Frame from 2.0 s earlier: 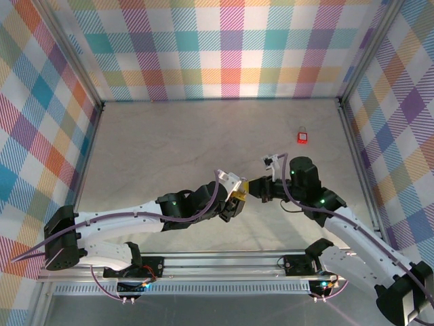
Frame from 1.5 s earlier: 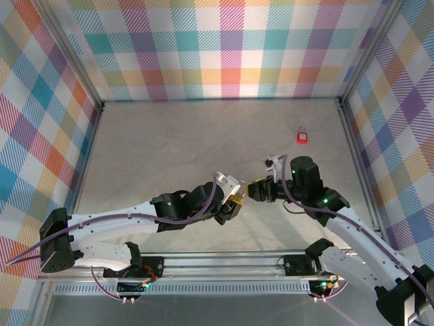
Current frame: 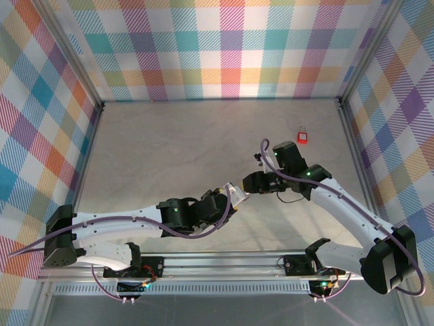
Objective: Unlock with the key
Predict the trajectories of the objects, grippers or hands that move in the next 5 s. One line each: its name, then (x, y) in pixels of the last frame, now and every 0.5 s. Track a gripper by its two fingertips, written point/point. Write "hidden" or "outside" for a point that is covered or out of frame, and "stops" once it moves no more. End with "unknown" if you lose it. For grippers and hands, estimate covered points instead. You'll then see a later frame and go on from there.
robot's left gripper: (225, 195)/(232, 204) (216, 191)/(223, 198) (201, 189)/(210, 192) (195, 194)/(204, 195) (195, 191)/(204, 193) (189, 185)/(205, 187) (122, 181)/(145, 168) (106, 202)/(124, 184) (102, 226)/(107, 206) (90, 230)/(91, 213) (91, 232)/(93, 217)
robot's right gripper: (242, 187)/(248, 187) (243, 184)/(257, 184) (249, 181)/(267, 182) (249, 183)/(268, 183) (250, 185)/(269, 185) (251, 188)/(271, 187) (254, 191)/(273, 190) (251, 193)/(270, 191) (250, 197)/(268, 196) (250, 198)/(268, 197) (248, 200)/(266, 199)

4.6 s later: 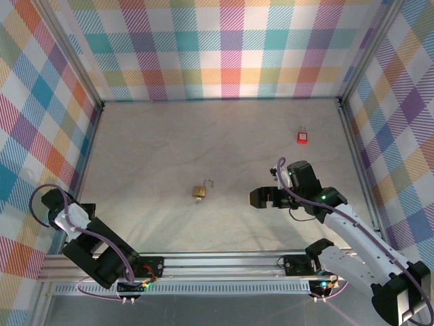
red padlock's small key: hidden hidden hidden hidden hidden (167, 178) (210, 174) (212, 175) (214, 180) (218, 180) (233, 166)
robot's left gripper: (89, 229)/(90, 213) (92, 232)/(93, 217) (92, 230)/(94, 218) (92, 221)/(94, 217) (116, 201)/(116, 201) (160, 182)/(160, 182) (201, 176)/(201, 176) (206, 176)/(206, 176) (209, 179)/(209, 179) (209, 183)/(214, 175) (229, 172)/(234, 166)
robot's right gripper: (250, 199)/(268, 198) (248, 201)/(266, 201) (247, 201)/(265, 201) (247, 202)/(264, 201) (244, 195)/(261, 196) (229, 164)/(239, 174) (214, 170)/(223, 174) (213, 173)/(219, 175) (214, 173)/(217, 174) (216, 172)/(217, 172) (228, 157)/(228, 157)

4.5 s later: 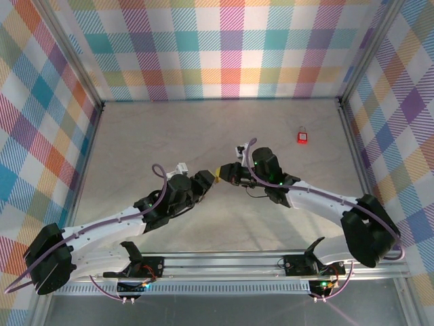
red padlock's small key: (218, 180) (233, 166) (232, 165) hidden hidden hidden (230, 170) (232, 170) (232, 171) (233, 180) (232, 178)
robot's left gripper: (209, 183)/(214, 176) (228, 172)/(234, 166) (229, 169)/(233, 165) (229, 167)/(231, 164) (229, 167)/(230, 166) (228, 166)/(229, 166) (232, 165)/(232, 165) (233, 165)/(233, 165) (234, 166)/(234, 166) (234, 175)/(234, 175) (230, 178)/(230, 178)
robot's right gripper: (216, 172)/(216, 173) (228, 157)/(228, 157) (228, 157)/(228, 157) (228, 157)/(228, 158) (228, 158)/(228, 158) (228, 158)/(229, 158) (230, 156)/(230, 156) (230, 155)/(230, 155) (230, 155)/(230, 155) (247, 153)/(258, 160) (296, 144)/(316, 151)

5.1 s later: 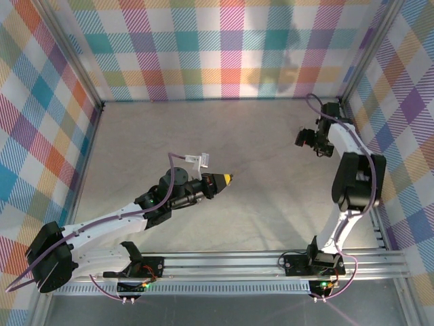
red padlock: (302, 137) (302, 137) (302, 137) (300, 143) (270, 147) (241, 150) (240, 154) (239, 156) stops
robot's right gripper: (299, 144)/(319, 151) (299, 132)/(313, 135) (299, 136)/(308, 139) (296, 143)/(303, 145) (249, 132)/(255, 136) (237, 147)/(242, 151) (235, 150)/(241, 154) (234, 153)/(240, 157) (234, 153)/(240, 157) stops

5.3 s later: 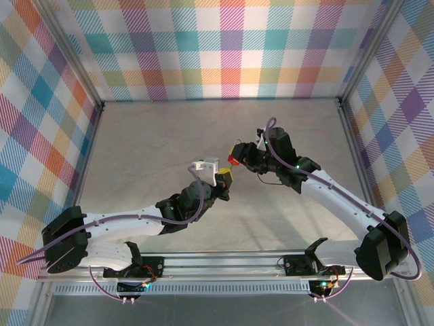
red padlock: (236, 156) (237, 155) (239, 153) (238, 153) (242, 162) (241, 170) (237, 171) (236, 176) (240, 188) (243, 192) (242, 194)
red padlock's small key: (231, 168) (233, 167) (235, 164) (234, 162) hidden hidden hidden hidden (243, 199) (248, 206) (248, 207)
robot's left gripper: (228, 169)/(229, 169) (232, 167)/(232, 167) (234, 165)/(234, 165) (234, 160)/(234, 160) (238, 171)/(238, 171) (243, 179)/(243, 179) (244, 180)/(244, 180) (235, 182)/(250, 193) (196, 163)/(215, 167) (220, 173)/(234, 170) (231, 178)/(239, 174)
robot's right gripper: (231, 154)/(236, 158) (232, 153)/(238, 157) (234, 151)/(240, 155) (233, 151)/(238, 156) (234, 160)/(240, 165) (236, 169)/(242, 173) (234, 171)/(240, 175) (229, 175)/(235, 178) (236, 185)/(243, 187) (238, 190)/(245, 189) (238, 194)/(245, 191)

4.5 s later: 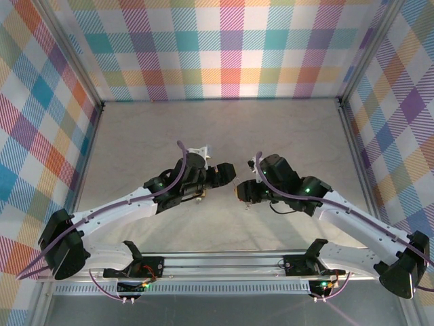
red padlock: (243, 192) (242, 194) (242, 195) (240, 198) (237, 201) (240, 198) (242, 198) (241, 202) (227, 198) (218, 198) (223, 198)
red padlock's small key: (248, 206) (248, 207) (247, 209) (245, 212) (243, 213) (248, 212) (248, 214) (245, 217) (226, 210) (214, 209) (219, 209)
robot's left gripper: (221, 173)/(234, 170) (231, 178)/(239, 174) (239, 179)/(240, 178) (237, 180)/(237, 180) (236, 179)/(236, 179) (237, 177)/(237, 177) (238, 176)/(238, 176) (237, 183)/(238, 183) (227, 179)/(228, 179) (223, 181)/(224, 181) (227, 183)/(233, 185)
robot's right gripper: (238, 191)/(245, 189) (238, 194)/(245, 191) (238, 195)/(245, 192) (240, 189)/(257, 185) (240, 195)/(253, 194) (235, 205)/(250, 200) (238, 202)/(248, 198) (241, 205)/(256, 200) (250, 203)/(267, 200) (253, 203)/(271, 201) (257, 205)/(274, 204)

